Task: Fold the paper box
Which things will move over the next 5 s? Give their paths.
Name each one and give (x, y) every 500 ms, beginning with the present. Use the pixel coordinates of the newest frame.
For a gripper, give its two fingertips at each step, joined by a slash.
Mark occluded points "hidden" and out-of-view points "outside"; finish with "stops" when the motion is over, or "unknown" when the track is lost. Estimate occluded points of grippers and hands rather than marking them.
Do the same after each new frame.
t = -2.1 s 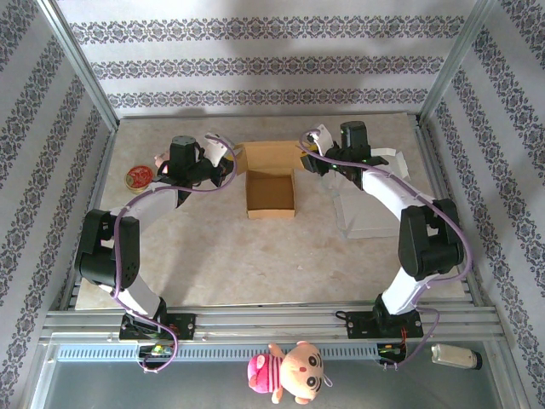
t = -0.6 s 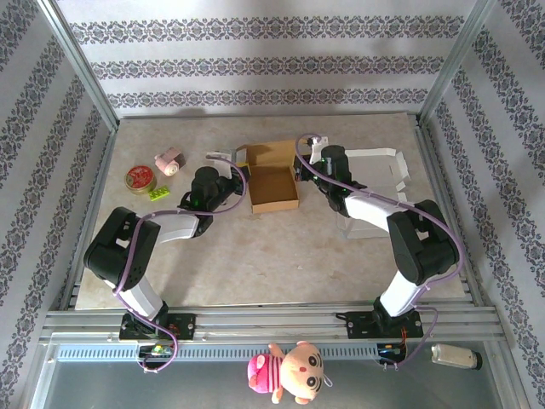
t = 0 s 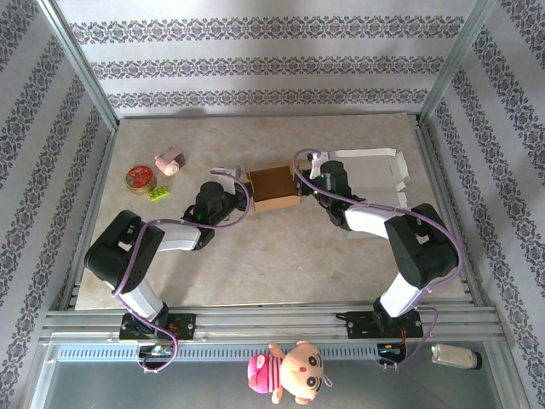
robot's left gripper: (251, 182)/(251, 182) (252, 198)/(256, 199) (246, 205)/(259, 207) (256, 216)/(272, 222) (231, 180)/(253, 172) (228, 200)/(244, 185) (240, 203)/(248, 195) (229, 198)/(246, 183) (241, 192)/(255, 183) (239, 198)/(255, 187) (226, 189)/(244, 175)
robot's right gripper: (296, 172)/(296, 172) (294, 188)/(297, 187) (293, 198)/(304, 195) (302, 201)/(315, 197) (321, 171)/(339, 171) (302, 177)/(314, 180) (302, 188)/(309, 190) (301, 182)/(315, 184) (291, 186)/(305, 188) (290, 188)/(296, 189) (295, 189)/(297, 190)

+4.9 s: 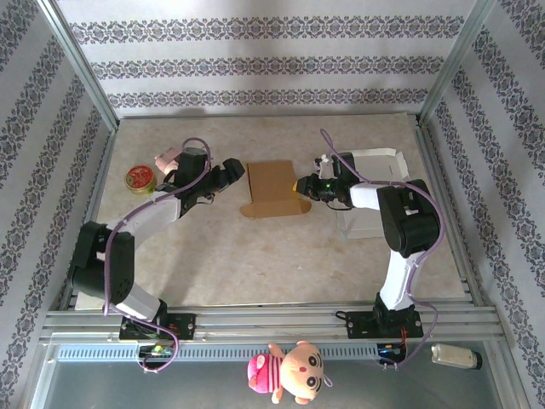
brown cardboard box: (274, 190) (272, 185) (270, 180) (266, 175) (242, 175) (236, 176) (238, 179) (236, 182) (240, 201) (252, 222) (248, 222)
robot's left gripper: (223, 183)/(242, 170) (246, 191)/(259, 175) (267, 191)/(275, 180) (257, 178)/(262, 169) (233, 179)/(241, 169) (228, 182)/(236, 172) (228, 180)/(235, 169) (173, 160)/(196, 147) (182, 189)/(214, 203) (194, 203)/(222, 223) (188, 197)/(219, 214)
robot's right gripper: (295, 189)/(297, 190) (298, 189)/(300, 190) (300, 188)/(302, 190) (303, 178)/(314, 186) (264, 205)/(284, 179) (253, 207)/(262, 180) (252, 188)/(258, 175) (262, 195)/(267, 180) (266, 214)/(266, 200) (269, 225)/(268, 209) (263, 215)/(266, 193)

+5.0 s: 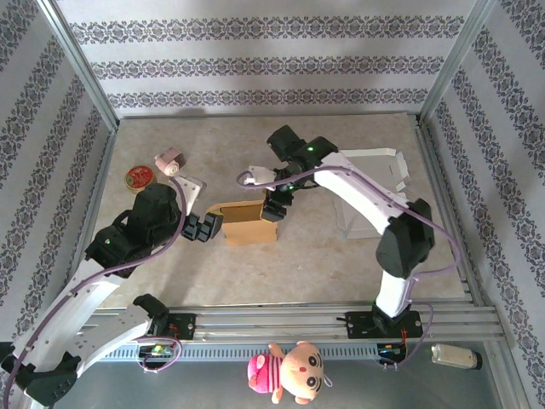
robot's left gripper: (188, 197)/(219, 215) (191, 194)/(219, 204) (197, 201)/(223, 209) (203, 206)/(220, 210) (208, 204)/(217, 207) (215, 207)/(217, 207) (218, 208)/(219, 208) (223, 213)/(223, 213) (224, 211)/(224, 211) stops
robot's right gripper: (263, 215)/(266, 194) (285, 201)/(298, 193) (280, 203)/(290, 197) (281, 204)/(286, 200) (280, 204)/(284, 202) (279, 203)/(283, 202) (280, 200)/(284, 200) (278, 202)/(281, 203) (280, 205)/(282, 206) (282, 209)/(284, 209) (280, 211)/(282, 211)

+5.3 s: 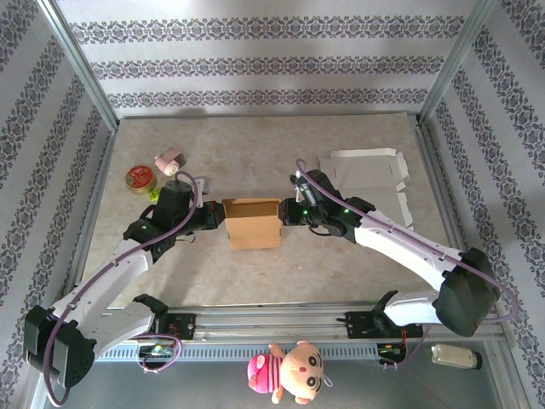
robot's left gripper: (225, 211)/(225, 211) (225, 213)/(227, 213) (220, 219)/(229, 218) (218, 220)/(229, 219) (218, 213)/(228, 212) (222, 212)/(230, 209) (223, 219)/(230, 216) (219, 217)/(229, 211) (225, 220)/(227, 220) (217, 226)/(227, 221) (213, 231)/(227, 224)
robot's right gripper: (280, 211)/(281, 212) (279, 213)/(284, 213) (278, 213)/(291, 212) (278, 212)/(293, 211) (279, 207)/(294, 206) (278, 209)/(286, 209) (279, 217)/(287, 217) (278, 213)/(289, 213) (278, 222)/(284, 222) (278, 220)/(289, 219) (277, 221)/(291, 220)

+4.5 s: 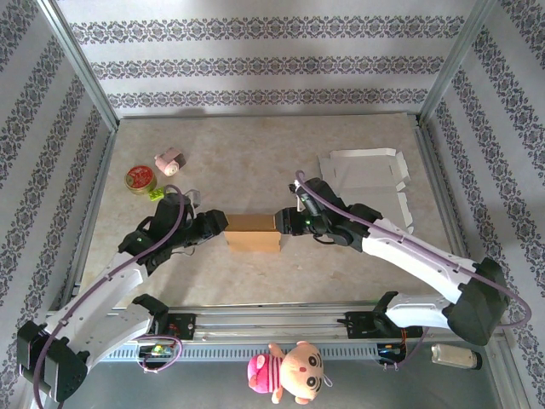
brown cardboard box: (253, 233) (253, 233) (251, 232) (253, 233) (252, 232) (255, 230) (255, 230) (263, 250) (268, 274) (264, 251) (240, 177)
robot's left gripper: (216, 226)/(227, 221) (213, 231)/(227, 225) (215, 233)/(227, 228) (224, 233)/(229, 231) (220, 226)/(225, 224) (228, 226)/(229, 226) (212, 226)/(227, 220) (233, 260)/(242, 257) (229, 273)/(248, 266) (242, 250)/(253, 244) (213, 164)/(223, 158)
robot's right gripper: (278, 220)/(289, 219) (277, 221)/(290, 220) (276, 222)/(285, 221) (277, 225)/(285, 224) (278, 217)/(285, 217) (280, 221)/(285, 221) (281, 215)/(295, 214) (293, 251)/(303, 249) (294, 270)/(316, 265) (280, 252)/(290, 254) (248, 160)/(257, 163)

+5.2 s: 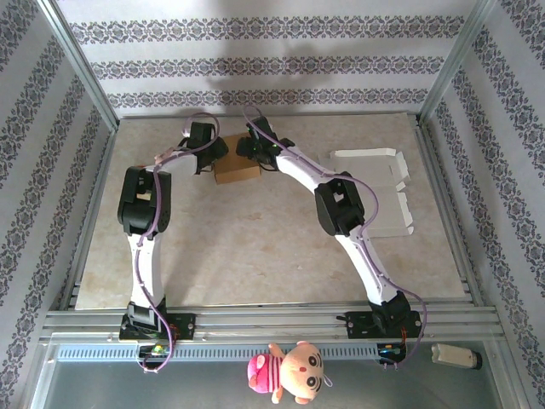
brown cardboard box: (235, 158) (236, 158) (236, 158) (236, 158) (236, 159) (233, 160) (224, 162) stops
white unfolded paper box: (368, 193) (368, 193) (368, 193) (368, 193) (360, 193) (297, 187) (287, 214) (285, 226) (288, 228) (288, 226) (290, 214)
robot's left gripper: (210, 156)/(222, 148) (197, 149)/(219, 137) (249, 187)/(273, 188) (287, 240)/(310, 252) (258, 233)/(281, 245) (204, 224)/(232, 222) (201, 229)/(228, 220) (228, 210)/(244, 206) (250, 201)/(250, 201) (253, 186)/(253, 186) (255, 184)/(255, 184)
robot's right gripper: (242, 148)/(256, 152) (256, 128)/(282, 131) (368, 160)/(393, 175) (393, 161)/(419, 173) (394, 170)/(402, 172) (340, 161)/(340, 161) (326, 192)/(326, 192) (323, 201)/(325, 201) (318, 197)/(331, 197) (303, 181)/(318, 165) (304, 181)/(304, 181)

